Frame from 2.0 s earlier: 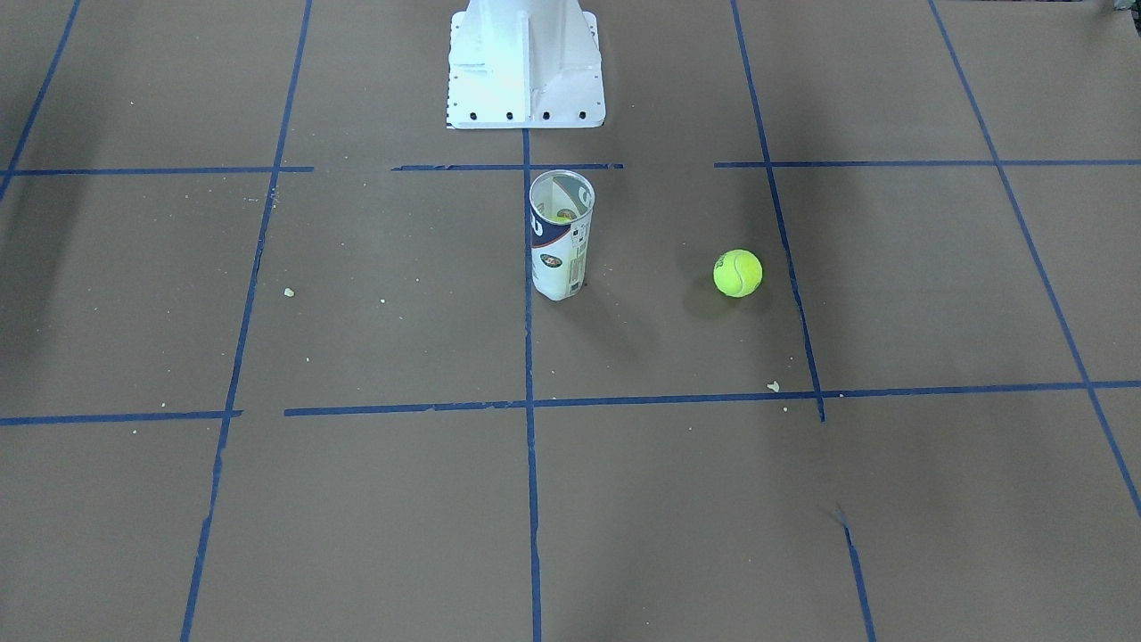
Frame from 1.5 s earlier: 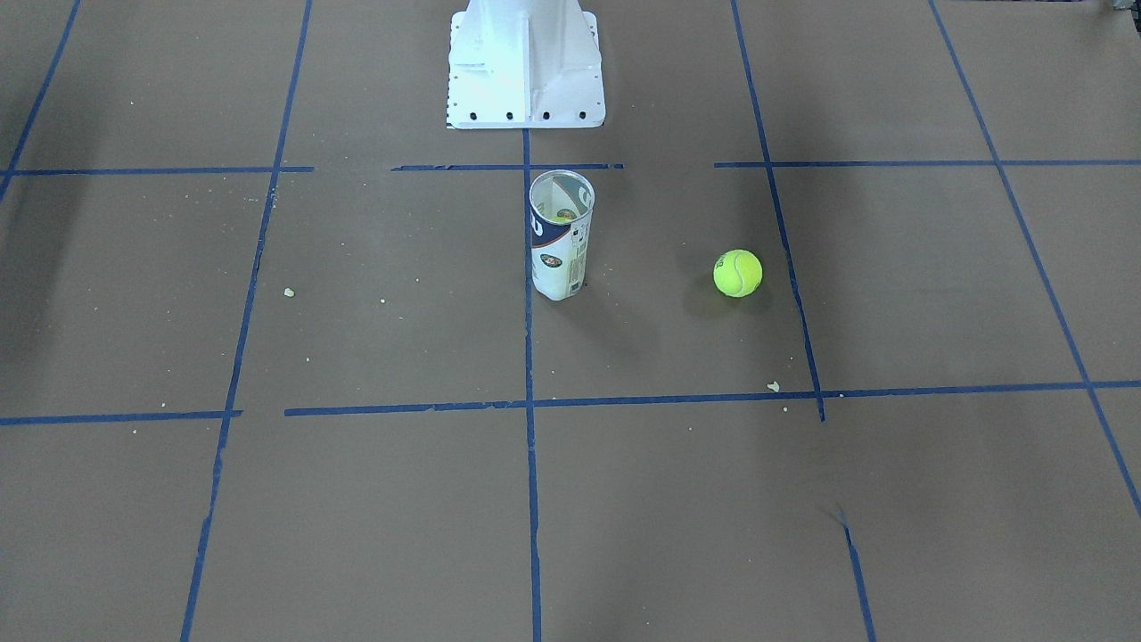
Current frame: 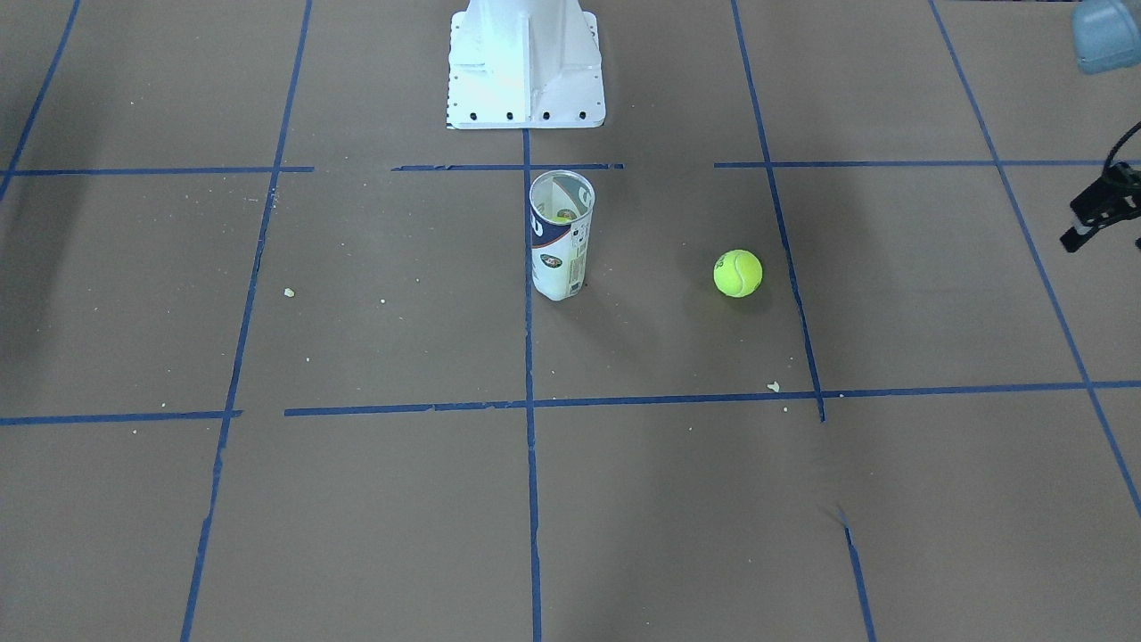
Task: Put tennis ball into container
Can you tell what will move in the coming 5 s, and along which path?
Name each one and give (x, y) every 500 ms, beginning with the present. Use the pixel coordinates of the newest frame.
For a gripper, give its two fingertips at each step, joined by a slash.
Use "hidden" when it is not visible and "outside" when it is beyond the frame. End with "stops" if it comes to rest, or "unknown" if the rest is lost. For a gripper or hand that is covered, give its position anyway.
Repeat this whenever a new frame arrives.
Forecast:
yellow tennis ball: (738, 273) (738, 273) (738, 273) (738, 273) (738, 273) (738, 273) (738, 273) (736, 247) (733, 211) (710, 184) (631, 180)
robot's left gripper: outside/(1076, 245) (939, 263)/(878, 262) (835, 265)/(776, 269) (781, 269)/(724, 274) (772, 272)/(716, 278) (768, 275)/(713, 281) (765, 276)/(710, 283) (750, 275)/(712, 280) (758, 229)/(715, 235) (724, 165)/(676, 173) (642, 164)/(593, 175)

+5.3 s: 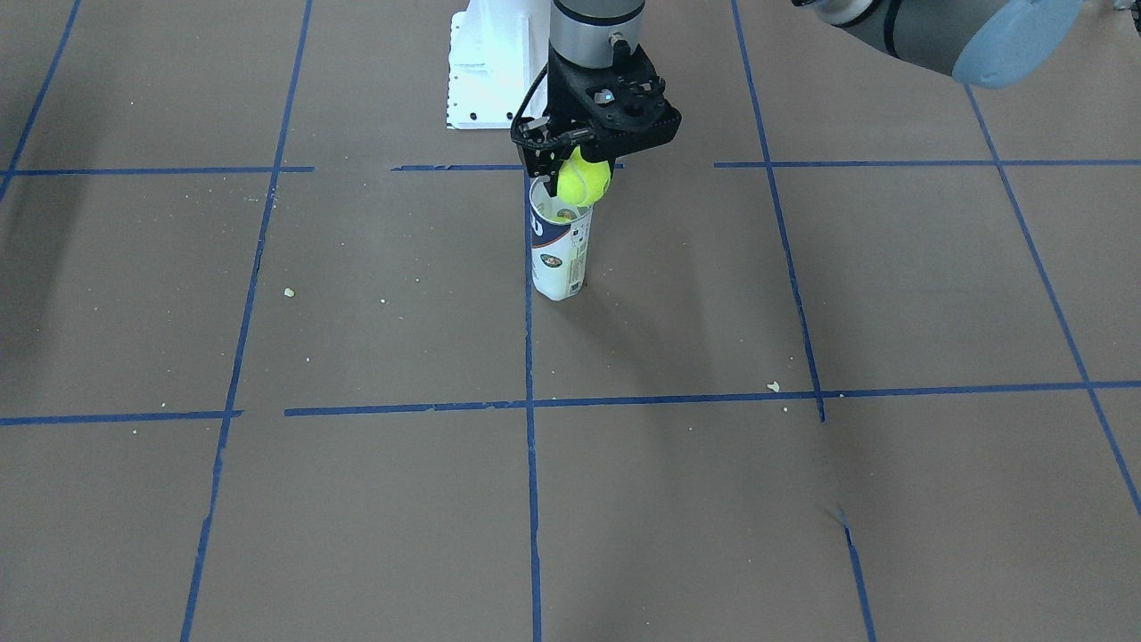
yellow tennis ball: (581, 177) (569, 189) (561, 200) stops
robot's left gripper: (605, 176)/(556, 189) (592, 180)/(544, 194) (602, 171)/(533, 190) (623, 170)/(551, 183) (764, 233)/(688, 234) (1000, 289)/(918, 279) outside/(1113, 269) outside outside stops

